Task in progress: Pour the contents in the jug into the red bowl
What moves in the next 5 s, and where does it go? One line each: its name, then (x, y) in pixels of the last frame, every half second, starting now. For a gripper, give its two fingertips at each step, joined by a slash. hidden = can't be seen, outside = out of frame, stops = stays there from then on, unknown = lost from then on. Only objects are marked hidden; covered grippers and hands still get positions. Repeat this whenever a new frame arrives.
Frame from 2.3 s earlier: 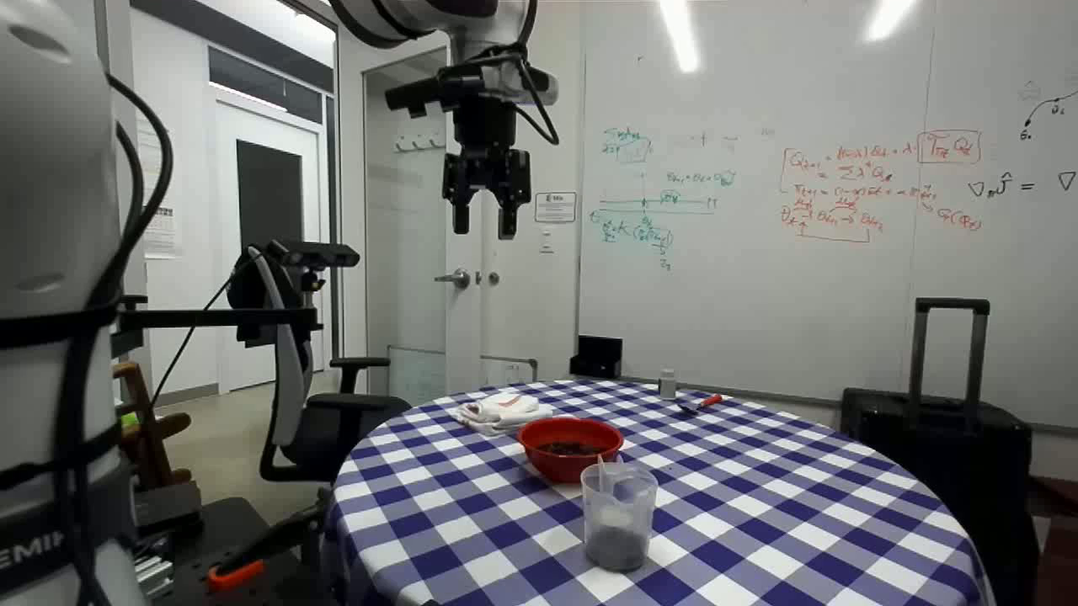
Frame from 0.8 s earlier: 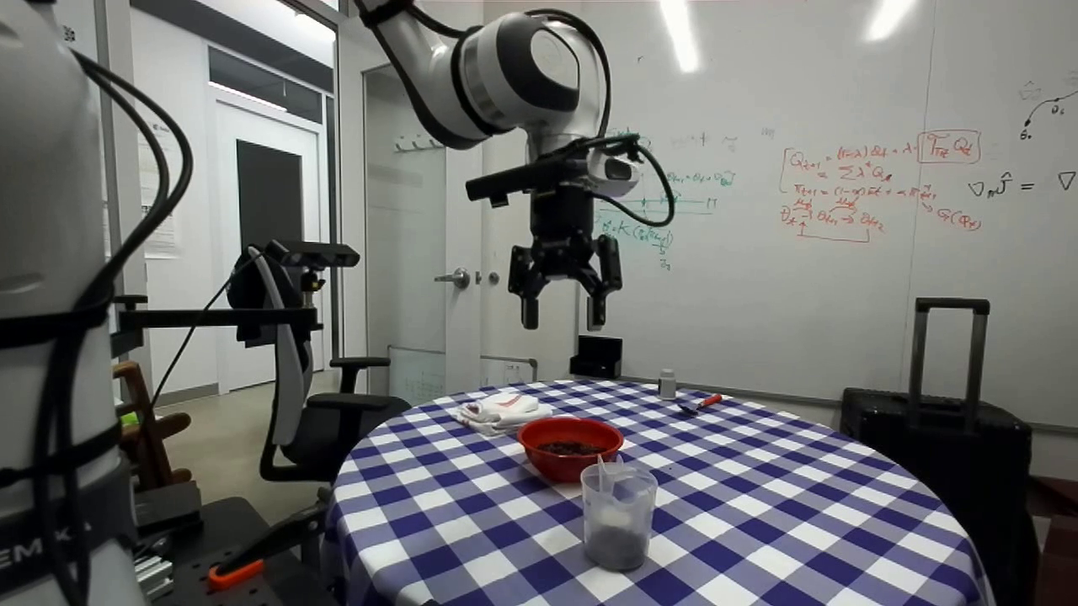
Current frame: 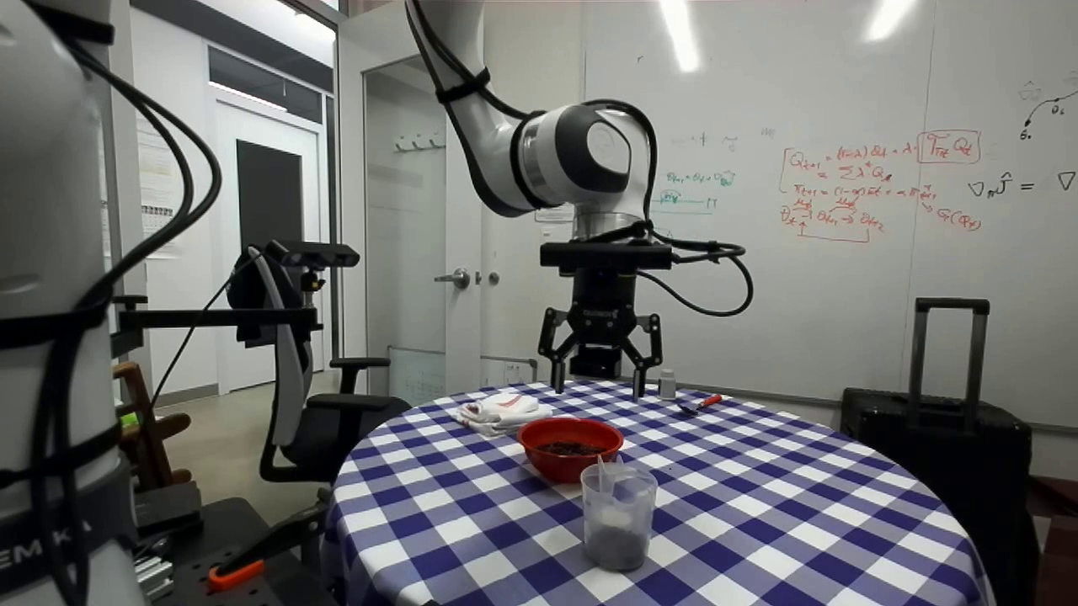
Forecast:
clear plastic measuring jug: (618, 515) (618, 515) (618, 515) (619, 511) (622, 455) (621, 391) (603, 366) (578, 358) (552, 350) (546, 331) (546, 321)
gripper: (634, 401)/(564, 395) (649, 443)/(579, 438) (646, 468)/(587, 461) (630, 478)/(610, 476) (621, 432)/(603, 432) (628, 359)/(612, 360) (583, 328)/(570, 326) (566, 329)/(556, 324) (549, 327)/(542, 321) (555, 307)/(549, 300) (562, 300)/(557, 292)

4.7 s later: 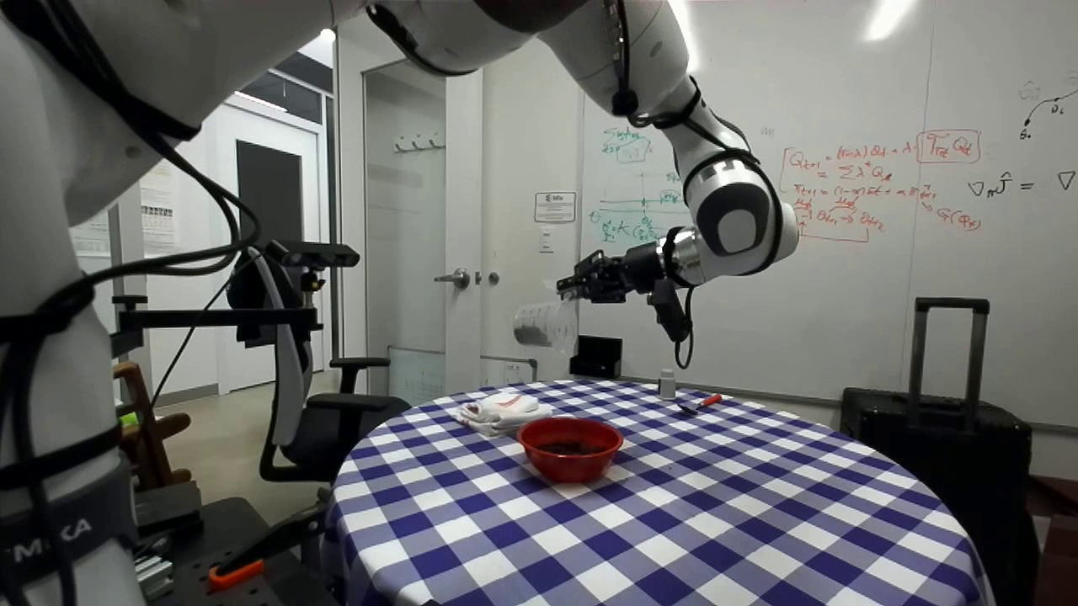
clear plastic measuring jug: (546, 323) (546, 318) (555, 309) (561, 301) (567, 293) (572, 285) (569, 294) (565, 304) (590, 305) (634, 357) (710, 406)
gripper: (559, 302)/(554, 295) (564, 298)/(560, 291) (576, 295)/(572, 288) (584, 293)/(580, 285) (589, 287)/(586, 278) (597, 277)/(595, 268) (596, 286)/(595, 276) (586, 294)/(582, 284) (602, 289)/(594, 280) (642, 332)/(630, 326) (704, 380)/(689, 379)

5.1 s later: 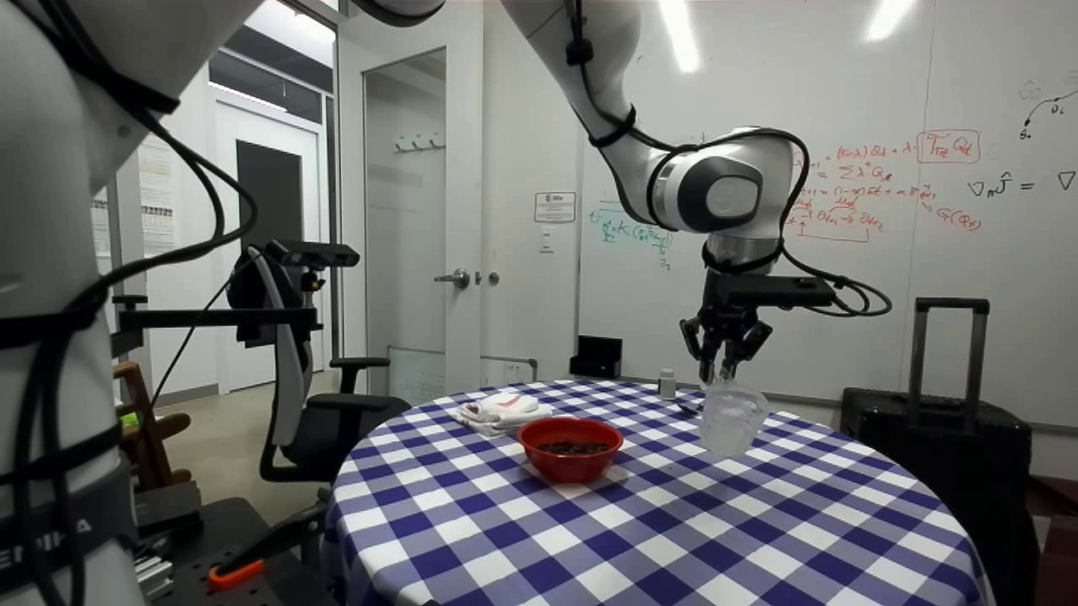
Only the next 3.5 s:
clear plastic measuring jug: (731, 419) (795, 433) (816, 416) (759, 423) (725, 452) (692, 482) (680, 492) (679, 492)
gripper: (722, 385)/(706, 385) (776, 400)/(758, 404) (792, 394)/(773, 400) (743, 409)/(723, 411) (711, 435)/(691, 434) (697, 456)/(678, 453) (699, 465)/(676, 460) (698, 433)/(646, 418)

